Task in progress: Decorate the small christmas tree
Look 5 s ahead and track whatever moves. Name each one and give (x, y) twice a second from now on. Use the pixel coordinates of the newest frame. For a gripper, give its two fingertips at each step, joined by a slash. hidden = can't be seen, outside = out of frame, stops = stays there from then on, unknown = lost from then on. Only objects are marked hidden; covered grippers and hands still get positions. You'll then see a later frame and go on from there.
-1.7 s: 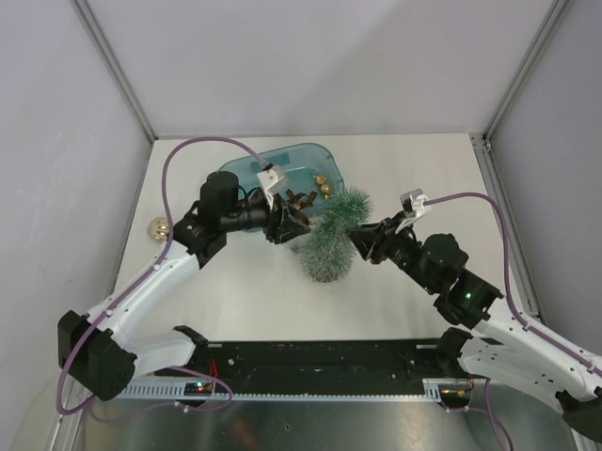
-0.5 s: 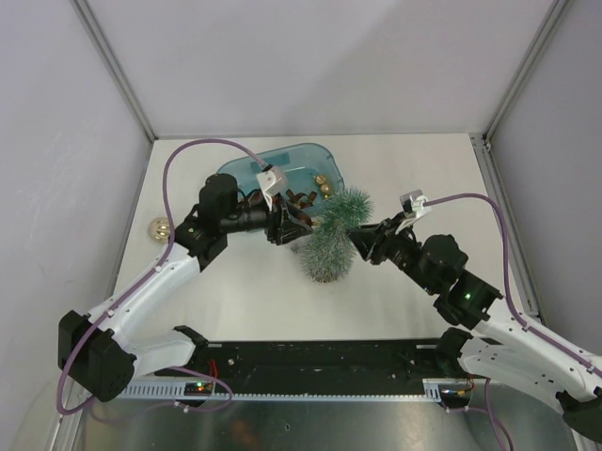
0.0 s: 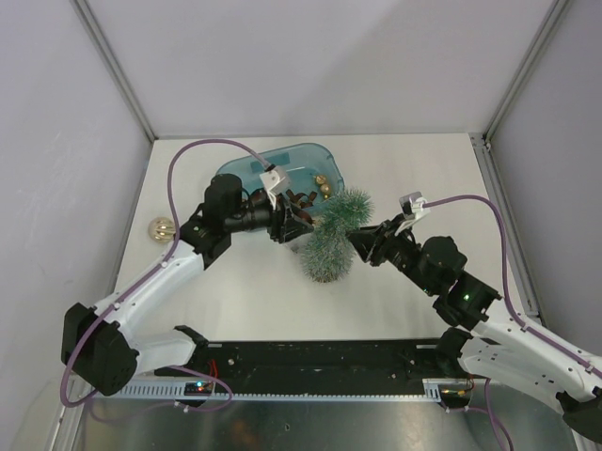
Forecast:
dark brown ball ornament: (304, 219) (309, 223) (311, 225) (317, 227) (317, 236) (316, 238) (292, 312) hidden hidden hidden hidden
robot's left gripper: (307, 215)/(313, 227) (313, 220)/(319, 232) (316, 222)/(321, 234) (322, 223)/(326, 236) (323, 233)/(327, 246) (320, 233)/(326, 247) (315, 233)/(324, 255) (286, 214)/(303, 233) (258, 198)/(281, 204) (264, 205)/(285, 210) (264, 203)/(285, 209)
robot's right gripper: (347, 232)/(352, 229) (344, 231)/(350, 229) (343, 232)/(349, 229) (343, 232)/(349, 229) (343, 232)/(348, 229) (343, 232)/(348, 229) (343, 231)/(347, 229) (343, 232)/(348, 230) (346, 236)/(353, 233) (341, 236)/(350, 232) (332, 248)/(341, 245)

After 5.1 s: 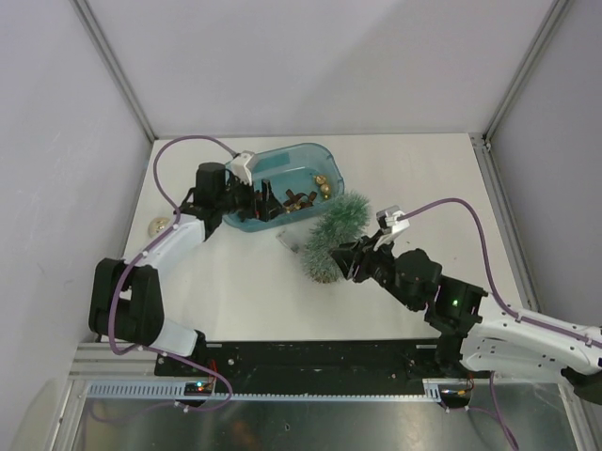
brown bow with gold bells: (298, 201) (298, 201) (298, 201) (298, 201) (299, 201) (299, 201) (299, 202) (299, 201) (313, 176) (320, 158) (323, 146)
robot's left gripper: (264, 202)/(285, 209) (257, 181)/(280, 187) (262, 175)/(284, 179) (285, 188)/(301, 193) (295, 198)/(295, 198) (290, 155)/(299, 162) (291, 200)/(303, 206) (302, 196)/(302, 196) (309, 149)/(309, 149) (317, 113)/(317, 113) (320, 113)/(320, 113)
robot's right gripper: (330, 249)/(339, 245) (328, 249)/(339, 245) (339, 248)/(351, 243) (345, 241)/(359, 237) (349, 237)/(361, 233) (353, 233)/(364, 229) stops

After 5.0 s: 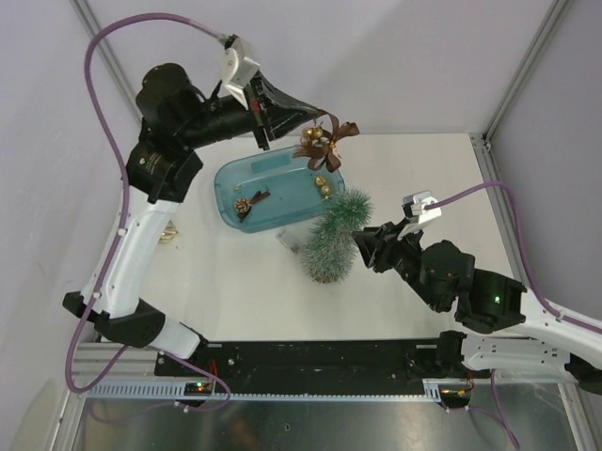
brown bow with gold bells: (324, 145) (292, 176) (306, 213) (312, 235) (316, 244) (318, 258) (318, 262) (320, 257) stops
robot's left gripper: (319, 110)/(319, 110) (291, 152)/(291, 152) (309, 193)/(309, 193) (323, 224)/(323, 224) (332, 238)/(332, 238) (329, 247)/(331, 250) (324, 245)/(332, 255) (312, 247)/(326, 267) (282, 225)/(299, 251) (242, 183)/(265, 193) (236, 198)/(254, 207)
robot's right gripper: (354, 232)/(364, 228) (357, 231)/(366, 228) (355, 231)/(365, 228) (349, 231)/(358, 228) (347, 235)/(355, 233) (343, 241)/(351, 238) (334, 266)/(350, 258) (339, 266)/(352, 260) (343, 262)/(357, 256) (348, 254)/(362, 248) (352, 250)/(367, 245)

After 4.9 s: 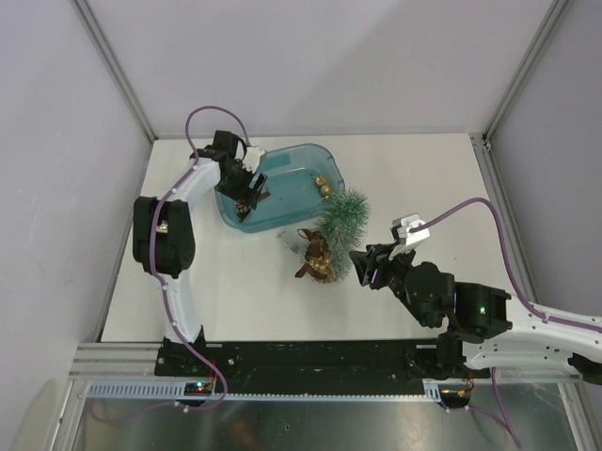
pine cone: (242, 205) (244, 207) (260, 197) (284, 181) (305, 185) (315, 204) (317, 208) (321, 217) (305, 238) (252, 285) (213, 316)
robot's left gripper: (236, 197)/(255, 208) (243, 204)/(250, 208) (253, 192)/(256, 194) (282, 164)/(284, 166) (302, 180)/(304, 183) (312, 203)/(313, 206) (315, 206)/(315, 209) (320, 217)/(321, 220) (315, 208)/(322, 223) (308, 201)/(320, 224) (260, 195)/(280, 207)
robot's right gripper: (352, 251)/(366, 246) (355, 249)/(368, 244) (356, 247)/(369, 243) (358, 245)/(370, 241) (364, 238)/(377, 235) (360, 235)/(372, 232) (358, 234)/(370, 231) (358, 233)/(369, 231) (357, 234)/(368, 231) (356, 233)/(368, 230) (348, 235)/(380, 229)

